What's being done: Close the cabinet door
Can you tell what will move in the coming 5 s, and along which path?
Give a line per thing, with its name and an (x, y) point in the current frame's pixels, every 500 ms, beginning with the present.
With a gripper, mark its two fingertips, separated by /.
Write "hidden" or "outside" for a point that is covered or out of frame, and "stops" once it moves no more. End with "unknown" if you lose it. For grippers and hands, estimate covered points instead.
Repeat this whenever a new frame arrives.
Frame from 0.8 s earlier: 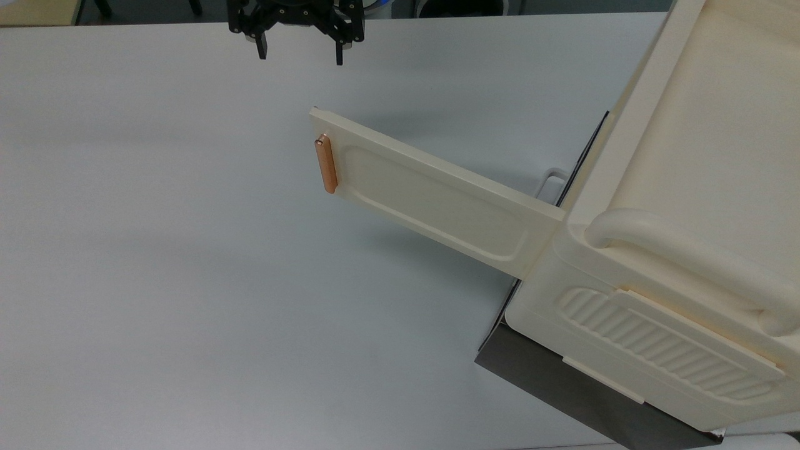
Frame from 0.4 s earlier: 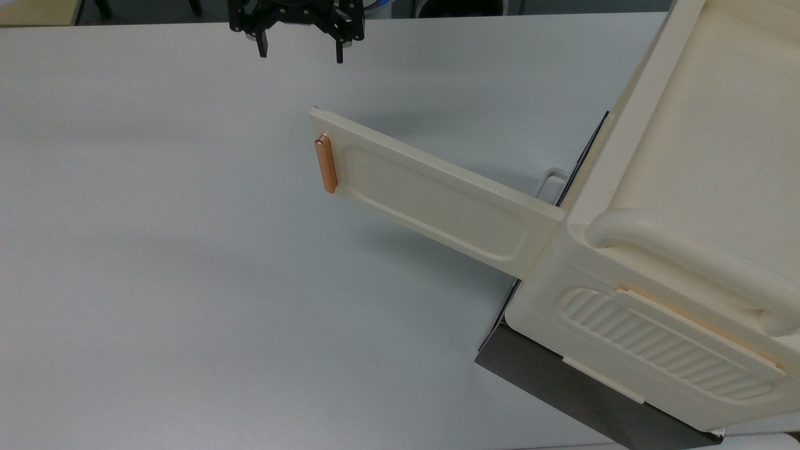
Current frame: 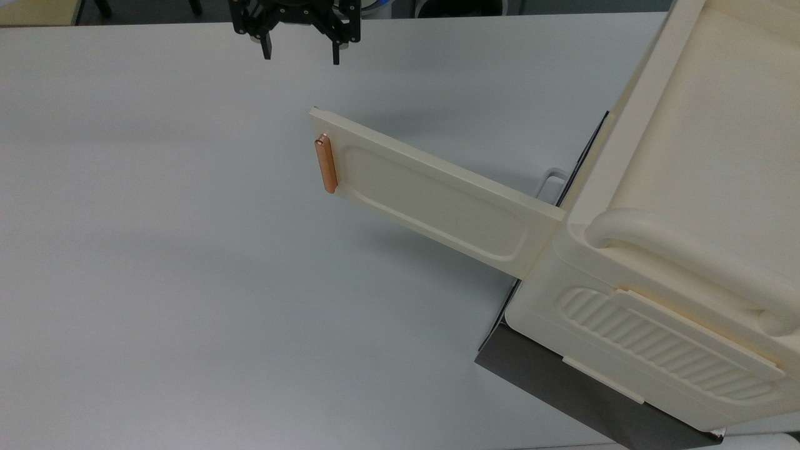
cream cabinet door with copper handle: (434, 196) (434, 196) (434, 196) (434, 196) (435, 195) (461, 176) (523, 149) (571, 147) (595, 157) stops
gripper: (271, 56)/(335, 61) (302, 64)/(306, 65) (303, 69)/(303, 69) (318, 107)/(318, 107) (318, 151)/(319, 151) (394, 123)/(395, 123) (458, 89)/(459, 89) (575, 58)/(576, 58) (597, 56)/(598, 55) (465, 83)/(467, 83) (314, 92)/(319, 92)

